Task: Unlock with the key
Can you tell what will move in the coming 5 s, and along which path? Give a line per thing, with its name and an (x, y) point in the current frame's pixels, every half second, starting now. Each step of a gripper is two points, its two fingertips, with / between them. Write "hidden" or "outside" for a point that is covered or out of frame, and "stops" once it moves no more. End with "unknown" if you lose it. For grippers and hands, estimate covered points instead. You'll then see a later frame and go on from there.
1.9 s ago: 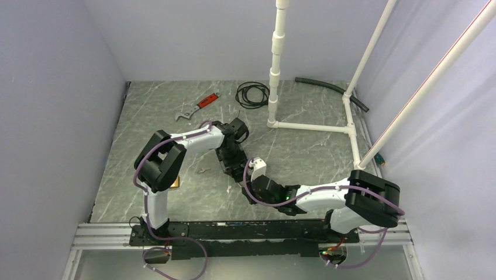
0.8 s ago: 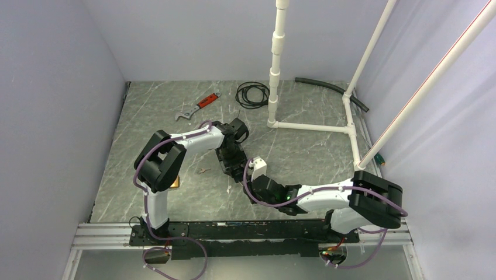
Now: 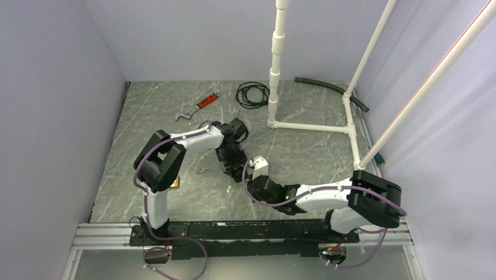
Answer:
key with black head: hidden hidden (241, 192) (242, 194) (244, 191) (246, 190) (246, 189) (246, 188) (246, 186) (248, 184) (252, 181)
robot's right gripper: (249, 187)/(249, 187) (249, 188)/(250, 187) (242, 194)/(243, 194) (244, 196)/(244, 196) (243, 191)/(244, 190) (248, 191)/(249, 191) (247, 190)/(248, 189) (247, 189)/(248, 189) (248, 187)/(249, 187) (250, 187)/(250, 187) (252, 185)/(253, 185)

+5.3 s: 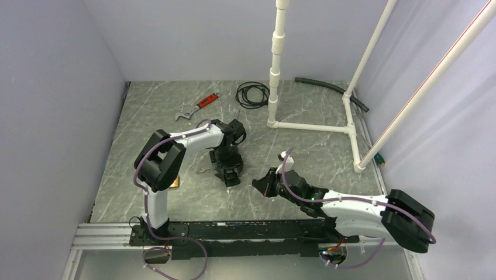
black padlock: (231, 176) (231, 176) (232, 176) (232, 176) hidden hidden hidden (219, 141) (217, 139) (221, 142) (216, 149)
key with black head: (253, 181) (257, 181) (261, 182) (262, 183) (264, 183) (266, 183) (261, 183) (239, 167) (228, 158) stops
robot's left gripper: (223, 180)/(239, 176) (215, 180)/(235, 178) (220, 181)/(241, 180) (221, 182)/(237, 181) (216, 169)/(228, 171) (197, 146)/(206, 152) (189, 138)/(199, 143) (204, 144)/(216, 145) (213, 145)/(226, 142) (219, 150)/(231, 144) (214, 158)/(224, 152)
robot's right gripper: (254, 183)/(255, 183) (261, 184)/(262, 184) (264, 185)/(264, 185) (264, 186)/(265, 186) (266, 185)/(266, 185) (267, 185)/(268, 185) (262, 186)/(263, 186) (236, 169)/(237, 169) (229, 161)/(229, 162) stops

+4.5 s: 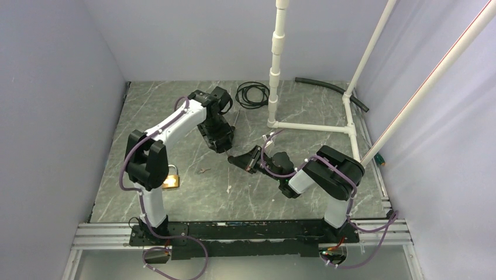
black padlock: (222, 142) (216, 149) (212, 152) (208, 154) (207, 151) (208, 151) (209, 151) (209, 152) (207, 150) (205, 147) (203, 145)
key with black head: (229, 158) (229, 161) (223, 163) (219, 166) (215, 165) (216, 165) (218, 165) (218, 165) (216, 163) (214, 158) (213, 154)
robot's left gripper: (219, 151)/(230, 144) (213, 159)/(223, 153) (210, 162)/(219, 156) (207, 164)/(216, 158) (205, 161)/(215, 155) (205, 160)/(215, 154) (207, 161)/(217, 155) (206, 161)/(217, 155) (204, 159)/(215, 152) (203, 155)/(214, 147) (203, 151)/(213, 142)
robot's right gripper: (229, 160)/(230, 160) (229, 163)/(229, 163) (223, 167)/(223, 167) (218, 170)/(219, 170) (216, 168)/(216, 168) (218, 166)/(218, 166) (220, 166)/(220, 166) (219, 167)/(219, 167) (217, 165)/(217, 165) (216, 162)/(216, 162) (215, 157)/(215, 157)

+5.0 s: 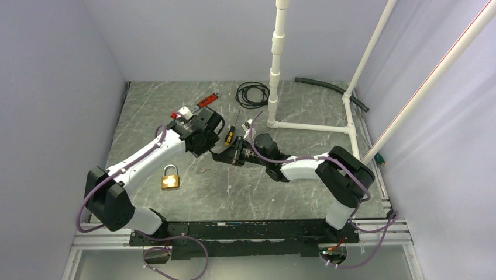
black padlock: (203, 145) hidden hidden hidden hidden hidden (247, 142) (247, 139) (247, 134) (249, 131) (248, 130)
key with black head: (213, 154) (215, 151) (216, 151) (218, 153) (227, 155) (240, 159) (247, 159) hidden hidden hidden hidden
robot's left gripper: (203, 151)/(213, 142) (210, 148)/(219, 138) (211, 148)/(219, 138) (213, 151)/(221, 141) (222, 153)/(231, 143) (235, 157)/(245, 148) (244, 155)/(255, 147) (245, 149)/(256, 144) (248, 145)/(258, 142) (249, 144)/(259, 144) (249, 141)/(258, 145)
robot's right gripper: (215, 157)/(216, 157) (217, 150)/(217, 150) (217, 150)/(218, 150) (219, 153)/(220, 153) (228, 155)/(229, 155) (241, 159)/(241, 160) (249, 159)/(249, 159) (248, 156)/(248, 156) (250, 154)/(250, 154) (248, 156)/(248, 156) (246, 156)/(246, 156)

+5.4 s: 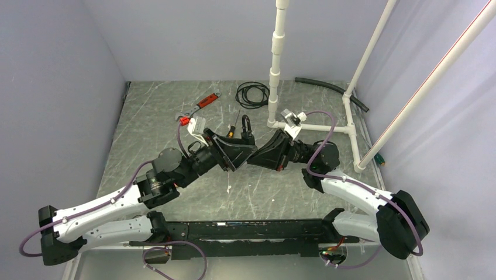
black padlock: (247, 131) (249, 136) (248, 150) (246, 162) (247, 167) (250, 170) (253, 169) (253, 168) (253, 168) (254, 171) (254, 173)
robot's left gripper: (250, 143)/(258, 149) (251, 147)/(258, 153) (246, 158)/(256, 163) (238, 171)/(249, 175) (238, 175)/(250, 179) (241, 176)/(253, 181) (245, 175)/(257, 180) (243, 175)/(255, 180) (243, 174)/(255, 179) (246, 177)/(257, 182) (246, 178)/(257, 184)
robot's right gripper: (247, 159)/(246, 159) (246, 163)/(245, 159) (252, 170)/(255, 159) (264, 160)/(275, 156) (259, 161)/(270, 160) (255, 160)/(263, 159) (258, 165)/(263, 164) (261, 168)/(269, 165) (262, 164)/(264, 163) (258, 162)/(260, 161) (258, 165)/(260, 164)

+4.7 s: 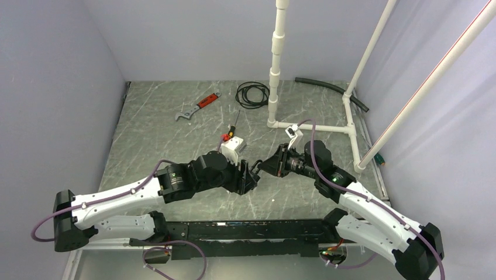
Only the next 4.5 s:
black padlock: (254, 172) (253, 173) (249, 173) hidden hidden (274, 150) stops
key with black head: hidden hidden hidden hidden (265, 170) (271, 160) stops
robot's left gripper: (245, 177)/(256, 183) (247, 178)/(257, 185) (241, 178)/(252, 183) (242, 173)/(255, 177) (262, 159)/(275, 161) (269, 153)/(281, 154) (268, 156)/(288, 159) (232, 152)/(254, 158) (195, 169)/(213, 169) (192, 166)/(203, 164)
robot's right gripper: (259, 165)/(260, 164) (256, 165)/(258, 164) (260, 165)/(264, 164) (286, 168)/(296, 167) (311, 162)/(323, 163) (313, 164)/(325, 166) (312, 163)/(325, 166) (300, 161)/(313, 163) (287, 167)/(300, 168) (285, 170)/(298, 171)

